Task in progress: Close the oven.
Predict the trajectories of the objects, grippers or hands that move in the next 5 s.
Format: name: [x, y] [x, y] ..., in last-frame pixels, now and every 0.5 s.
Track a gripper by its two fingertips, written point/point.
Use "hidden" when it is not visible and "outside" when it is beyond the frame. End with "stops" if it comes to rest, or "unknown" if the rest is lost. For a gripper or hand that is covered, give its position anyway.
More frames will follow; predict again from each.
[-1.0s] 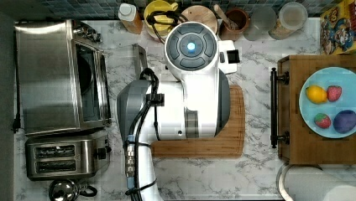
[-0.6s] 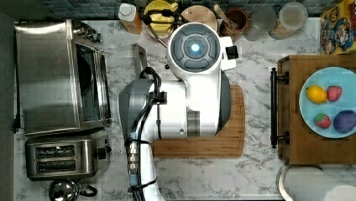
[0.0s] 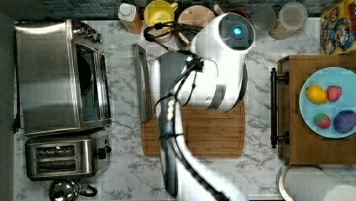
glass toaster oven door: [127, 86] [127, 86] [127, 86] [127, 86] [127, 86] [126, 86] [126, 86] [123, 85] [121, 85] [109, 84] [96, 83]
gripper: [186, 67]/[181, 67] [185, 86]/[181, 85] [177, 87]/[173, 87] [165, 77]/[162, 77] [154, 80]/[151, 81] [150, 84]/[147, 84] [151, 81]/[147, 81] [149, 80]/[145, 80] [143, 79]/[140, 80] [132, 76]/[128, 77] [107, 75]/[102, 77]

